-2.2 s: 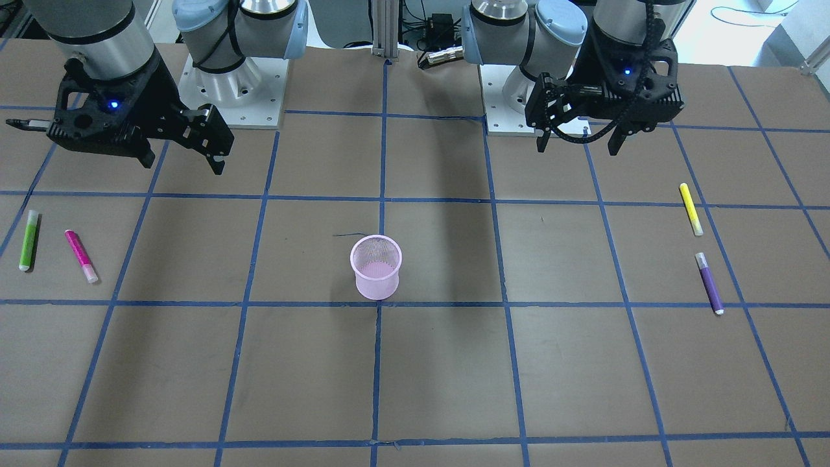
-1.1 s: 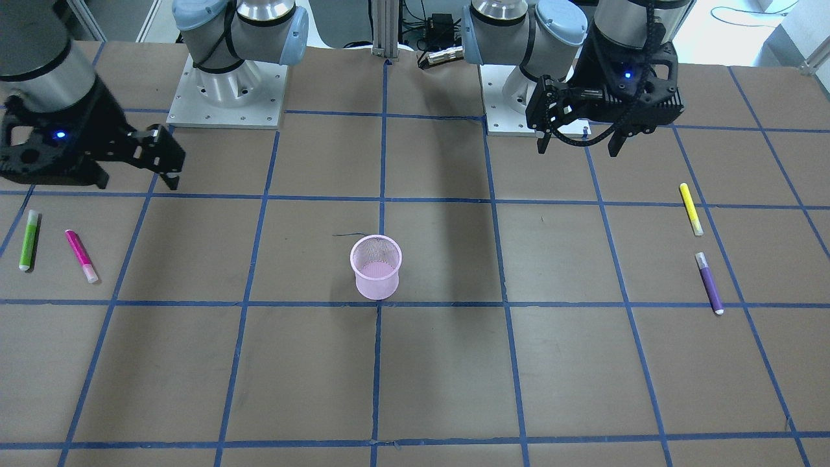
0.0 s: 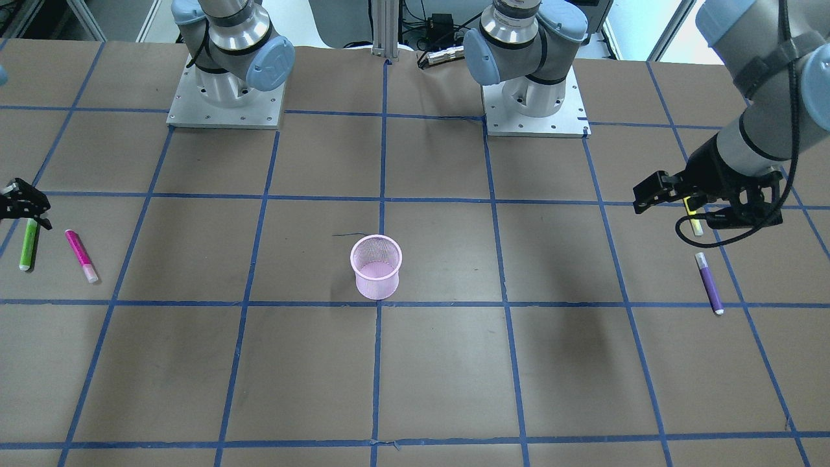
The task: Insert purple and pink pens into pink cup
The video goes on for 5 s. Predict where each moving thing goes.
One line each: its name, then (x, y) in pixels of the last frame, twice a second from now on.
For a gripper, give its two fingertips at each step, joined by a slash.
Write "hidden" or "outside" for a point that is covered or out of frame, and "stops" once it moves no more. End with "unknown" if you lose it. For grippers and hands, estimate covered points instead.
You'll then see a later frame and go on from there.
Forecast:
pink pen: (82, 256) (82, 256) (82, 256) (79, 256) (73, 257) (91, 262) (129, 271) (166, 280) (226, 272) (305, 249) (343, 240)
robot's left gripper: (684, 207)/(636, 210) (712, 236)/(667, 242) (737, 263)/(692, 262) (747, 292)/(702, 287) (733, 303)/(692, 296) (724, 301)/(692, 296) (716, 300)/(703, 299) (717, 300)/(709, 299) (715, 295)/(707, 295) (708, 290)/(699, 290) (707, 290)/(698, 289)
robot's right gripper: (44, 227)/outside (76, 222)/(29, 247) (85, 228)/(43, 251) (87, 233)/(53, 252) (71, 237)/(57, 244) (54, 232)/(46, 236) (26, 242)/(15, 246) (98, 252)/(87, 258) (213, 246)/(205, 253) (295, 231)/(291, 238) (323, 217)/(321, 224)

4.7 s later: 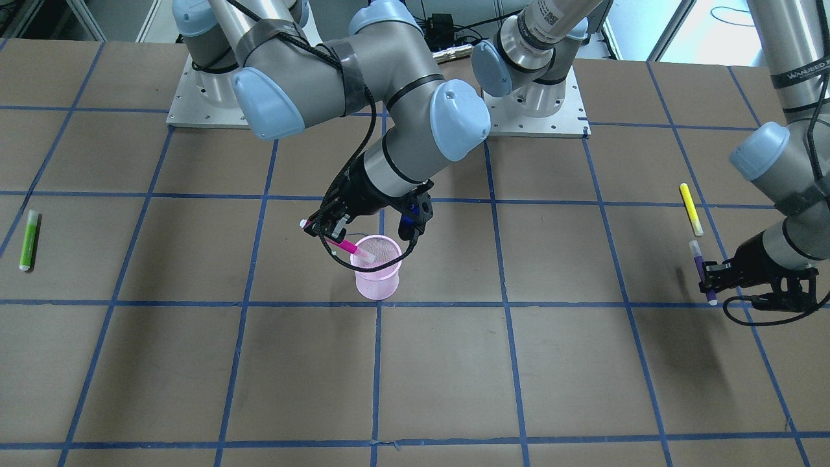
pink pen: (337, 240) (347, 239) (355, 239) (362, 250) (369, 260) stops
purple pen: (703, 272) (701, 273) (696, 275) (678, 272) (660, 269) (600, 261) (511, 249) (428, 239) (417, 243) (406, 248) (395, 253)
robot's left gripper: (708, 290)/(699, 289) (707, 290)/(698, 290) (702, 293)/(693, 292) (705, 293)/(696, 292) (688, 287)/(678, 286) (601, 277)/(590, 275) (510, 256)/(498, 253) (430, 251)/(417, 248) (417, 254)/(404, 253) (400, 261)/(389, 260) (393, 265)/(382, 264)
robot's right gripper: (311, 224)/(308, 231) (328, 218)/(326, 226) (333, 223)/(331, 230) (341, 216)/(335, 244) (304, 208)/(277, 251) (189, 192)/(116, 216) (205, 180)/(137, 190) (209, 191)/(141, 196) (199, 183)/(129, 183) (203, 180)/(134, 179) (211, 181)/(145, 178)

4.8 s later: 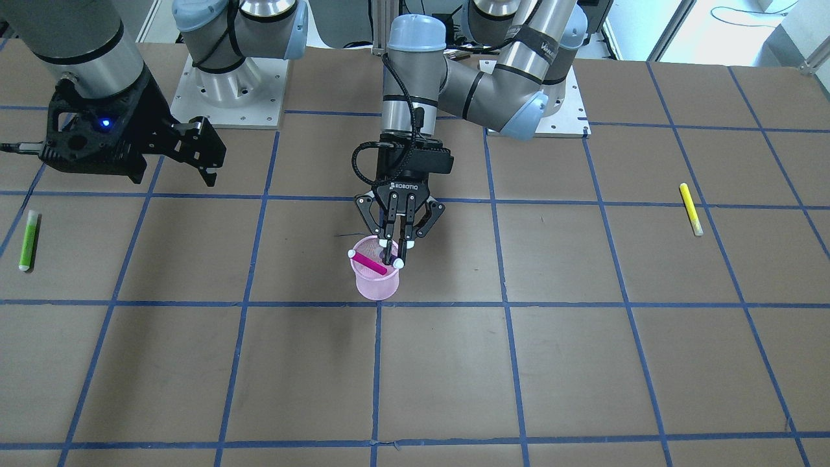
purple pen: (398, 250) (388, 257) (384, 261) (381, 264) (380, 267) stops
robot's left gripper: (397, 265)/(386, 264) (389, 270)/(378, 270) (386, 276)/(375, 276) (384, 279)/(374, 279) (384, 281)/(373, 281) (384, 280)/(373, 279) (398, 277)/(361, 275) (407, 273)/(353, 271) (411, 279)/(356, 281) (449, 273)/(391, 278) (529, 248)/(472, 255)

